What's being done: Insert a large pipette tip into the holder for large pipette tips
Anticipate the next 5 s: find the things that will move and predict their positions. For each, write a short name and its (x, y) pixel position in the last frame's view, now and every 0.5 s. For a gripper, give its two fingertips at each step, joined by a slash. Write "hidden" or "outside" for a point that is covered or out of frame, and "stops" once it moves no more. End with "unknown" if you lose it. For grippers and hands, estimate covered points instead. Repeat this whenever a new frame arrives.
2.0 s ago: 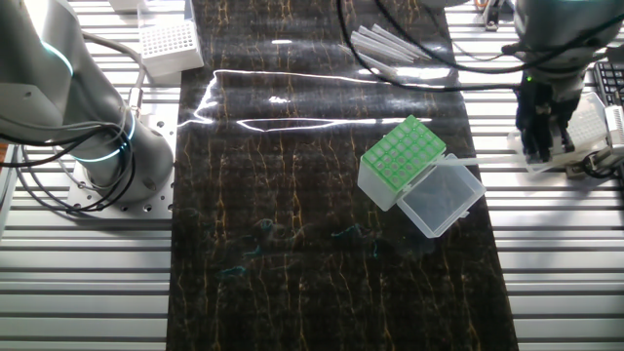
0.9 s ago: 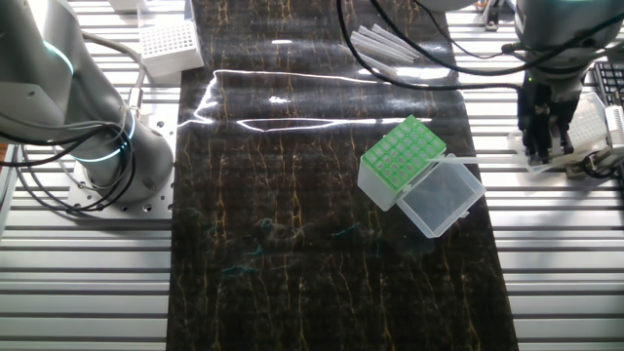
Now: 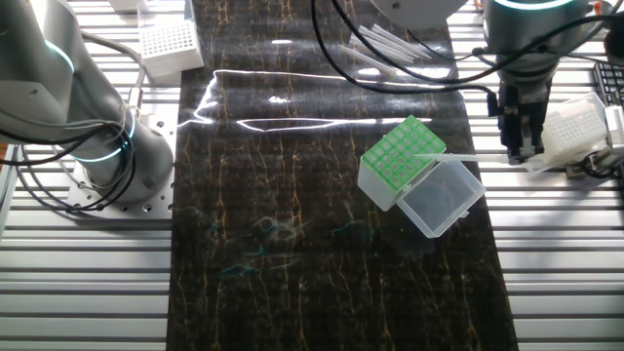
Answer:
large translucent pipette tip: (465, 157) (458, 155) (454, 150) (453, 144) (452, 126) (455, 132) (456, 142) (457, 145) (460, 148) (456, 149) (453, 149)
gripper: (512, 152)/(513, 156) (506, 153)/(507, 157) (500, 142)/(501, 146) (499, 133)/(499, 137) (501, 120)/(501, 125) (504, 132)/(504, 136) (505, 141)/(505, 146) (504, 143)/(504, 148) (506, 147)/(507, 151) (505, 147)/(505, 151) (499, 149)/(499, 153)

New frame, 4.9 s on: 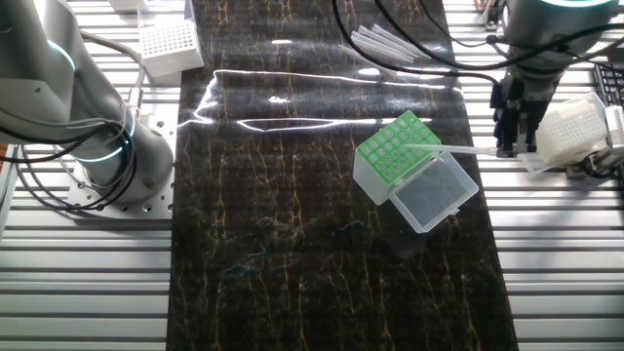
gripper: (501, 147)/(501, 152) (500, 149)/(501, 153) (495, 149)/(495, 153) (494, 147)/(495, 156) (493, 135)/(494, 156) (492, 131)/(494, 161) (488, 145)/(490, 162) (490, 168)/(490, 168) (503, 179)/(503, 179) (508, 170)/(508, 170) (508, 165)/(508, 165)

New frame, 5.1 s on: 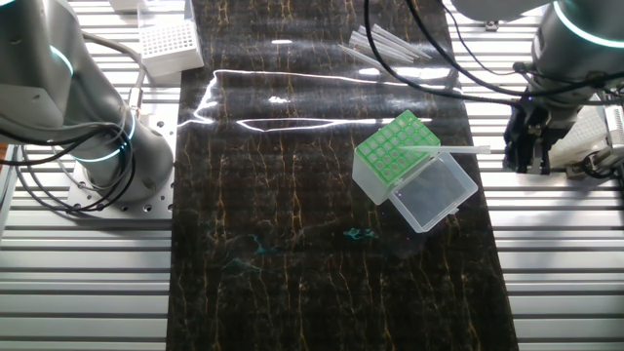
large translucent pipette tip: (448, 149) (448, 149) (448, 149) (448, 150) (448, 149) (448, 148) (446, 137) stops
gripper: (508, 164)/(508, 164) (506, 157)/(506, 157) (496, 150)/(496, 150) (493, 146)/(493, 146) (485, 138)/(485, 138) (496, 150)/(496, 150) (505, 162)/(505, 162) (520, 157)/(520, 157) (521, 143)/(521, 143) (517, 129)/(517, 129) (509, 128)/(509, 128)

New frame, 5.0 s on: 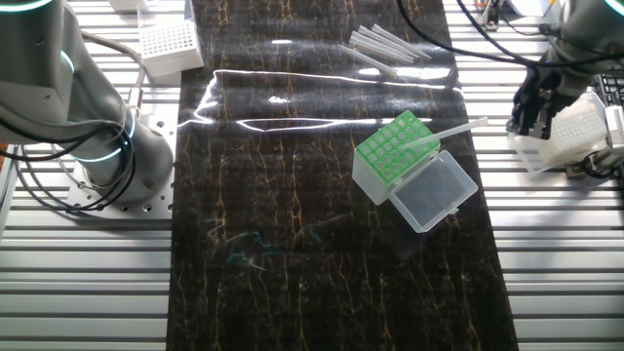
gripper: (509, 128)/(509, 128) (495, 126)/(495, 126) (481, 123)/(481, 123) (488, 124)/(488, 124) (512, 123)/(512, 123) (509, 109)/(509, 109) (505, 99)/(505, 99) (500, 94)/(500, 94) (501, 94)/(501, 94) (495, 98)/(495, 98) (482, 106)/(482, 106)

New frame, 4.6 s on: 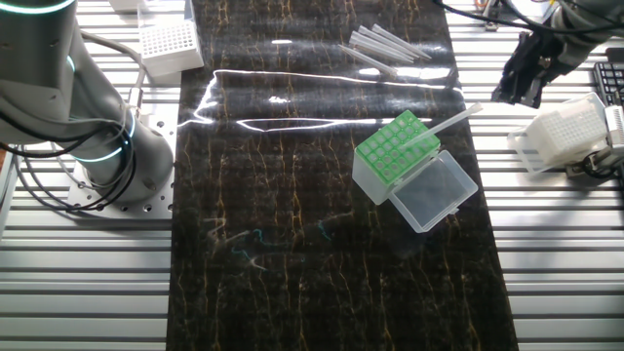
gripper: (493, 100)/(493, 100) (481, 107)/(481, 107) (479, 102)/(479, 102) (476, 74)/(476, 74) (489, 82)/(489, 82) (506, 93)/(506, 93) (501, 101)/(501, 101) (494, 104)/(494, 104) (486, 106)/(486, 106) (471, 106)/(471, 106) (465, 103)/(465, 103)

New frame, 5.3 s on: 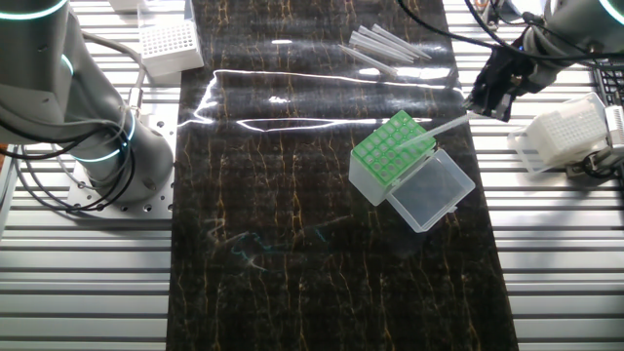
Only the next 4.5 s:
large translucent pipette tip: (439, 130) (440, 133) (441, 136) (442, 137) (440, 132) (438, 126) (438, 126) (438, 126) (435, 122) (431, 117)
gripper: (470, 110)/(470, 110) (474, 115)/(474, 115) (482, 123)/(482, 123) (478, 115)/(478, 115) (499, 119)/(499, 119) (510, 117)/(510, 117) (497, 108)/(497, 108) (481, 110)/(481, 110) (477, 107)/(477, 107) (465, 94)/(465, 94)

